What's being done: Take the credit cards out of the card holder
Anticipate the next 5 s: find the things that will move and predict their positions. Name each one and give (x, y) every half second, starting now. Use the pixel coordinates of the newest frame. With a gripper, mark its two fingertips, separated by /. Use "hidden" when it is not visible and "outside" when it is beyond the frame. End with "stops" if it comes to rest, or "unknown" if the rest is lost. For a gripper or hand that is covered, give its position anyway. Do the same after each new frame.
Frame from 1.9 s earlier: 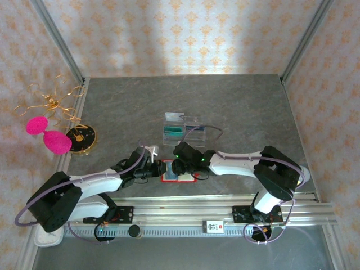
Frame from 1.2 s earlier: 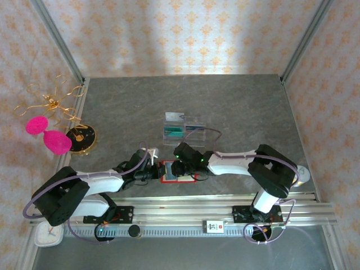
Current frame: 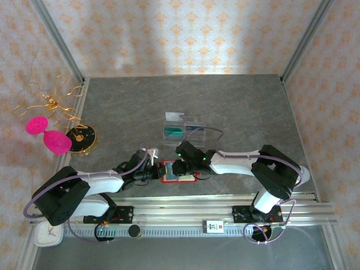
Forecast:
blue credit card: (172, 171) (172, 171) (172, 171) (174, 171) (177, 171) (178, 170) (186, 166) (187, 144) (187, 125) (183, 124) (183, 126)
robot's left gripper: (166, 169)/(166, 169) (166, 169)/(167, 169) (167, 169)/(167, 169) (166, 170)/(166, 170) (165, 169)/(167, 169) (172, 172)/(172, 172) (173, 172)/(173, 172) (161, 147)/(174, 146) (149, 147)/(164, 146) (143, 148)/(160, 146) (143, 150)/(159, 147)
robot's right gripper: (175, 170)/(179, 169) (176, 170)/(178, 170) (177, 170)/(178, 170) (181, 171)/(181, 171) (182, 170)/(185, 171) (180, 171)/(184, 171) (188, 164)/(188, 164) (192, 131)/(192, 131) (193, 131)/(193, 131) (189, 129)/(189, 129) (186, 122)/(186, 122)

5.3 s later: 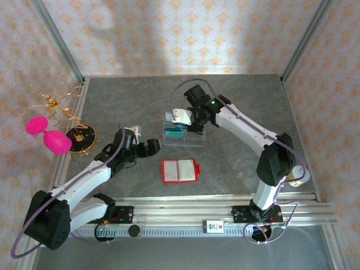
red card holder: (180, 171) (180, 171) (180, 171) (180, 171) (180, 171) (180, 171) (180, 171) (179, 172) (175, 172) (170, 171) (171, 171)
blue credit card: (184, 127) (188, 126) (192, 126) (194, 126) (195, 126) (195, 125) hidden (195, 125) stops
pale pink credit card: (170, 171) (170, 171) (170, 171) (170, 171) (170, 171) (170, 171) (170, 171) hidden hidden (160, 173) (161, 173)
robot's left gripper: (142, 147)/(158, 144) (139, 147)/(156, 143) (139, 147)/(156, 143) (141, 147)/(157, 142) (141, 146)/(157, 142) (146, 145)/(158, 140) (146, 158)/(155, 153) (147, 158)/(153, 154) (156, 164)/(157, 163) (160, 167)/(160, 167) (171, 169)/(172, 169)
robot's right gripper: (188, 126)/(188, 126) (193, 127)/(193, 127) (196, 125)/(196, 125) (197, 125)/(197, 125) (195, 124)/(196, 120) (176, 118)/(180, 112) (169, 163)/(175, 159) (167, 174)/(172, 170) (168, 168)/(168, 168) (162, 169)/(168, 166) (179, 160)/(184, 159)

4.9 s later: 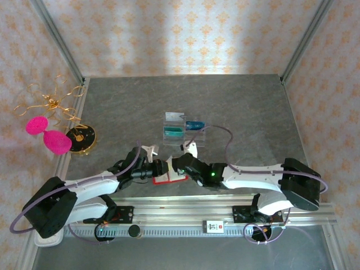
pale pink credit card: (161, 173) (161, 173) (162, 172) (164, 172) (166, 171) (166, 171) (166, 171) (166, 171) (168, 171) stops
robot's left gripper: (168, 167)/(170, 167) (174, 174)/(175, 174) (170, 169)/(171, 169) (159, 175)/(159, 175) (162, 173)/(162, 173) (161, 174)/(161, 174) (161, 174)/(161, 174) (162, 175)/(162, 175) (162, 174)/(162, 174) (162, 173)/(162, 173) (164, 168)/(164, 168)
robot's right gripper: (175, 159)/(182, 157) (178, 162)/(178, 162) (179, 167)/(179, 167) (184, 168)/(184, 168) (171, 162)/(176, 161) (170, 166)/(174, 166) (173, 166)/(174, 166) (172, 167)/(173, 167) (176, 166)/(176, 166) (177, 165)/(179, 165) (180, 169)/(180, 169)

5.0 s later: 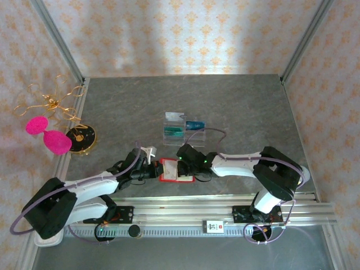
pale pink credit card: (170, 170) (172, 170) (174, 170) (175, 170) (176, 170) (176, 170) (178, 169) (182, 168) (186, 166) (188, 154) (186, 128)
robot's left gripper: (164, 168)/(164, 168) (167, 169)/(167, 169) (169, 169)/(169, 169) (170, 170)/(170, 170) (170, 170)/(170, 170) (170, 170)/(170, 170) (169, 170)/(169, 170) (174, 171)/(174, 171) (175, 172)/(175, 172) (175, 171)/(176, 171) (162, 155)/(172, 154)
robot's right gripper: (180, 169)/(180, 169) (180, 169)/(180, 169) (175, 166)/(180, 165) (180, 167)/(183, 167) (180, 168)/(183, 168) (180, 168)/(181, 168) (186, 168)/(186, 168) (187, 169)/(187, 169) (184, 168)/(184, 168) (192, 157)/(192, 157) (189, 127)/(189, 127)

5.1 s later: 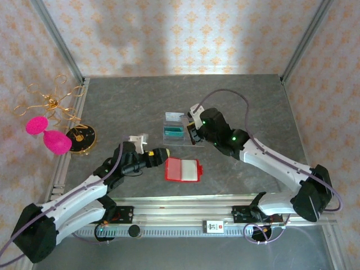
pale pink credit card: (185, 123) (177, 120) (170, 117) (171, 117) (172, 118) (172, 120) (173, 121) stops
robot's left gripper: (156, 153)/(168, 152) (147, 152)/(162, 150) (142, 146)/(159, 145) (134, 141)/(153, 139) (132, 140)/(151, 138) (133, 139)/(151, 137) (132, 139)/(151, 137) (133, 140)/(152, 137) (134, 139)/(152, 136) (136, 140)/(153, 137) (128, 136)/(145, 130)
robot's right gripper: (190, 126)/(190, 126) (184, 124)/(184, 124) (173, 116)/(173, 116) (174, 115)/(174, 115) (174, 117)/(174, 117) (172, 118)/(172, 118) (174, 121)/(174, 121) (175, 120)/(175, 120) (174, 122)/(174, 118) (164, 113)/(167, 107) (190, 110)/(208, 109)

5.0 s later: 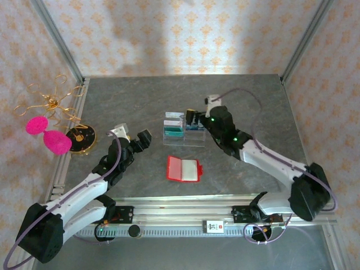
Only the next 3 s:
robot's left gripper: (129, 136)/(146, 131) (101, 119)/(120, 110) (98, 132)/(117, 126) (95, 131)/(115, 124) (99, 125)/(118, 120) stops
robot's right gripper: (190, 110)/(207, 108) (231, 102)/(250, 112) (244, 109)/(262, 121) (259, 121)/(277, 132) (248, 123)/(267, 130) stops

